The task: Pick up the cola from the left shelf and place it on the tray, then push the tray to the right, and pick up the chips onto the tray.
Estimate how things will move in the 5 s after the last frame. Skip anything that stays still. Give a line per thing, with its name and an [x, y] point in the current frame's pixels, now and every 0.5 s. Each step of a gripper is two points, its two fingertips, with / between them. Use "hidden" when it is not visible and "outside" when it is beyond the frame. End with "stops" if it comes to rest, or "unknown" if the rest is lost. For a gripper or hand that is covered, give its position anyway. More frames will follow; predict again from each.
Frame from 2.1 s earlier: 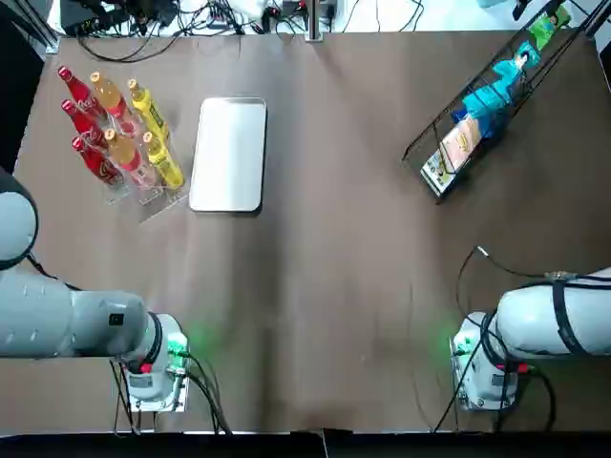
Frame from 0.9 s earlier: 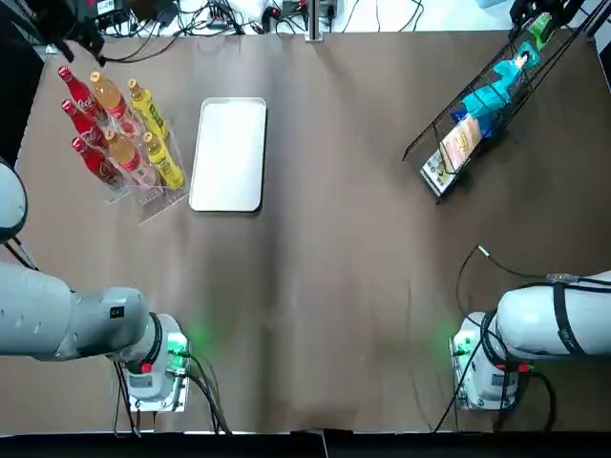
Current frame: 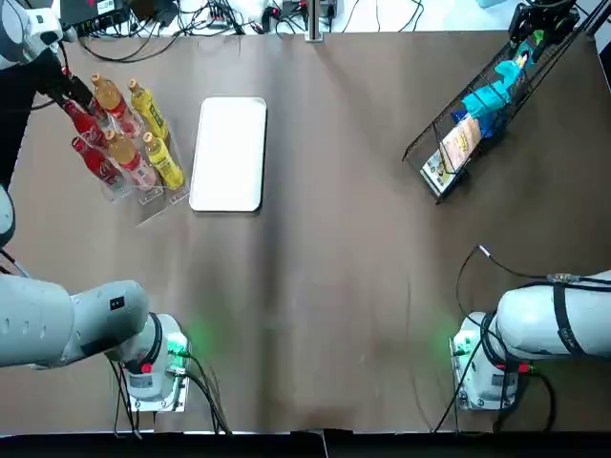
red cola bottle: [88, 129] [88, 129] [88, 129] [84, 117] [97, 90] [147, 83] [188, 102] [211, 125] [214, 135] stops
turquoise chips bag: [516, 65] [516, 68] [518, 63] [522, 54] [514, 43] [487, 42] [454, 51] [421, 67] [400, 81] [399, 84] [398, 87]
left gripper: [77, 113]/[98, 107] [76, 120]/[91, 113] [75, 120]/[86, 114] [67, 108]/[77, 102] [76, 74]/[88, 69] [131, 64]/[143, 59] [174, 82]/[187, 78] [198, 107]/[211, 103] [196, 110]/[215, 109] [176, 99]/[204, 99] [170, 117]/[197, 115]
right gripper: [511, 59]/[537, 59] [517, 60]/[528, 62] [520, 56]/[528, 58] [525, 47]/[531, 49] [516, 36]/[522, 38] [488, 33]/[494, 35] [455, 42]/[461, 44] [421, 58]/[427, 60] [400, 71]/[406, 73] [400, 74]/[406, 76] [399, 78]/[404, 80]

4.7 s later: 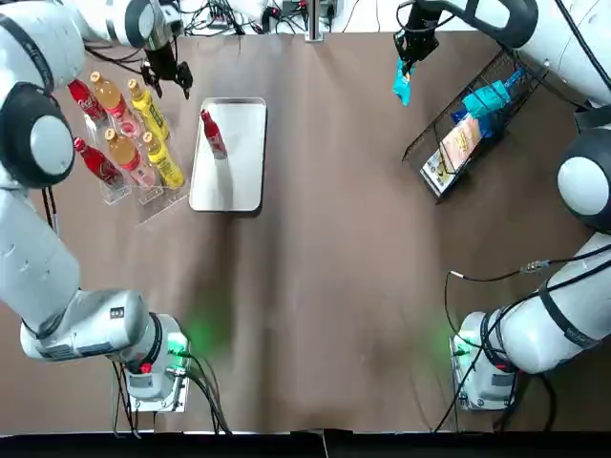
red cola bottle: [214, 135] [214, 135] [214, 135] [244, 141] [275, 146] [306, 152] [316, 154] stops
white rectangular tray: [228, 155] [228, 155] [228, 155] [258, 160] [287, 165] [318, 170] [327, 172] stops
turquoise chips bag: [402, 82] [395, 92] [386, 106] [378, 113] [369, 120] [360, 129] [352, 145] [347, 152] stops
left gripper: [159, 96]/[187, 97] [179, 133]/[204, 130] [190, 148]/[204, 147] [221, 154]/[231, 152] [251, 160]/[258, 157] [282, 166]/[286, 162] [268, 130]/[283, 124] [216, 76]/[243, 73] [151, 38]/[184, 39] [123, 28]/[156, 32] [120, 30]/[155, 35]
right gripper: [403, 73]/[409, 74] [395, 83]/[400, 85] [386, 97]/[391, 99] [377, 104]/[383, 106] [369, 111]/[374, 113] [359, 119]/[365, 121] [350, 136]/[356, 137] [344, 140]/[359, 140] [363, 101]/[388, 100] [409, 50]/[438, 53] [459, 25]/[492, 25]

